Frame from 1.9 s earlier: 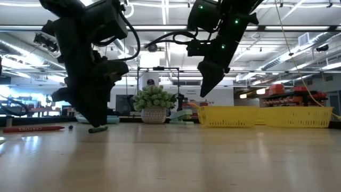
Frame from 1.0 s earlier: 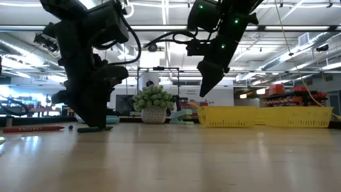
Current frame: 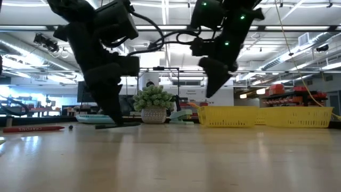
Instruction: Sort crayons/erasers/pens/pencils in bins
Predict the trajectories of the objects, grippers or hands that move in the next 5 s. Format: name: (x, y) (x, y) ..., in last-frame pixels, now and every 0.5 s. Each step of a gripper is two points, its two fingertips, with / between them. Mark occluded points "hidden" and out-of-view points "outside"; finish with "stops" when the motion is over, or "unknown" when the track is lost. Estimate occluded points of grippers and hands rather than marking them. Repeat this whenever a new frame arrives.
green crayon: (118, 126) (103, 153) (88, 180) hidden hidden hidden hidden hidden hidden hidden hidden
yellow eraser: (1, 141) (1, 141) (1, 141) (1, 141) (1, 141) (1, 141) (1, 141) (23, 137) (50, 132) (151, 94) (220, 54)
robot's left gripper: (122, 124)/(122, 124) (149, 107)/(149, 107) (91, 79)/(87, 76) (36, 120)/(25, 117) (22, 91)/(2, 78) outside outside outside (31, 132)/(21, 133) (204, 83)/(205, 80) (225, 45)/(224, 40)
robot's right gripper: (208, 97)/(210, 96) (239, 72)/(242, 72) (246, 61)/(248, 64) (255, 55)/(256, 58) (259, 56)/(258, 58) (277, 85)/(277, 85) (284, 96)/(284, 95) (286, 96)/(286, 95) (312, 78)/(310, 81) outside/(299, 8) (269, 9)/(266, 10)

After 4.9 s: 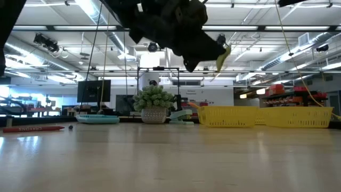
yellow eraser: (223, 59) (208, 37) (201, 27) (200, 26) (200, 30) (217, 46) (259, 75) (289, 99) hidden hidden hidden
robot's left gripper: (225, 54)/(225, 50) (209, 33)/(206, 26) (203, 26)/(199, 20) (203, 26)/(199, 19) (203, 27)/(199, 20) (191, 51)/(188, 45) (188, 70)/(187, 69) (187, 80)/(187, 79) (187, 76)/(187, 76) (189, 80)/(189, 80) (186, 85)/(186, 85)
robot's right gripper: (283, 4)/(279, 7) (230, 10)/(225, 11) (208, 24)/(203, 24) (204, 25)/(200, 25) (202, 28)/(201, 28) (217, 42)/(216, 42) (264, 69)/(265, 69) (294, 102)/(295, 101) (297, 107)/(298, 107) (294, 111)/(302, 109) (270, 89)/(280, 89)

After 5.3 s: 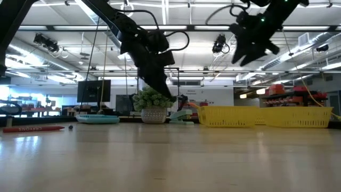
dark gray crayon: (71, 127) (71, 127) (71, 127) (71, 127) (71, 127) (71, 127) (71, 127) (71, 127) (73, 127) (92, 118) (146, 83)
robot's left gripper: (172, 97)/(172, 97) (147, 102)/(145, 103) (92, 94)/(90, 94) (59, 90)/(56, 90) (78, 105)/(64, 107) (84, 108)/(70, 109) (77, 121)/(63, 122) (76, 128)/(66, 128) (75, 129)/(70, 129) (88, 122)/(85, 122) (138, 91)/(135, 92)
robot's right gripper: (233, 64)/(241, 67) (205, 63)/(210, 63) (200, 59)/(201, 60) (201, 56)/(201, 58) (204, 59)/(203, 61) (210, 71)/(208, 73) (209, 71)/(208, 73) (210, 71)/(209, 73) (210, 72)/(209, 73) (214, 76)/(213, 78) (233, 60)/(234, 62)

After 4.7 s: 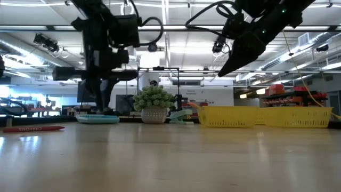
dark gray crayon: (104, 111) (175, 65) (204, 75) (233, 85) (232, 93) (228, 99) hidden hidden hidden hidden hidden
robot's left gripper: (104, 111)/(102, 111) (177, 63)/(176, 64) (226, 55)/(226, 55) (235, 81)/(235, 82) (234, 90)/(235, 91) (230, 98)/(230, 99) (229, 108)/(229, 109) (228, 108)/(229, 109) (227, 103)/(227, 106) (221, 54)/(223, 55) (200, 50)/(200, 50)
robot's right gripper: (219, 75)/(218, 76) (246, 53)/(248, 57) (252, 57)/(254, 61) (266, 64)/(270, 65) (265, 64)/(270, 64) (262, 65)/(268, 67) (256, 60)/(261, 63) (257, 60)/(261, 63) (256, 60)/(262, 63) (255, 66)/(259, 68) (252, 73)/(255, 75)

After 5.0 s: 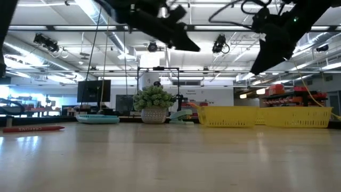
robot's left gripper: (200, 50)/(200, 50) (159, 48)/(159, 48) (158, 51)/(157, 50) (121, 73)/(118, 73) (84, 92)/(82, 92) (46, 105)/(44, 105) (31, 117)/(29, 118) (37, 126)/(34, 127) (39, 125)/(35, 127) (36, 133)/(32, 135) (34, 134)/(32, 135)
robot's right gripper: (252, 73)/(255, 75) (239, 45)/(239, 54) (206, 50)/(208, 57) (196, 54)/(200, 68) (148, 39)/(156, 53) (151, 48)/(159, 56) (171, 72)/(177, 74) (179, 79)/(185, 80) (182, 81)/(187, 82) (182, 82)/(187, 82) (185, 83)/(190, 83)

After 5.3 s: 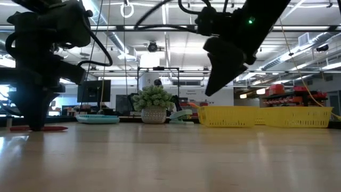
red crayon: (38, 129) (116, 93) (151, 57) (179, 30) (177, 36) stops
robot's left gripper: (37, 132)/(35, 133) (116, 94)/(115, 94) (171, 49)/(171, 48) (179, 33)/(180, 32) (178, 38)/(178, 37) (178, 39)/(178, 37) (178, 38)/(179, 37) (179, 34)/(179, 32) (179, 34)/(179, 32) (179, 34)/(179, 33) (177, 42)/(177, 39)
robot's right gripper: (208, 94)/(214, 91) (236, 57)/(244, 57) (232, 30)/(241, 31) (228, 16)/(238, 17) (197, 40)/(201, 41) (176, 22)/(181, 26) (181, 25)/(186, 30) (182, 30)/(187, 34) (177, 23)/(181, 29) (177, 25)/(179, 27) (182, 35)/(183, 36)

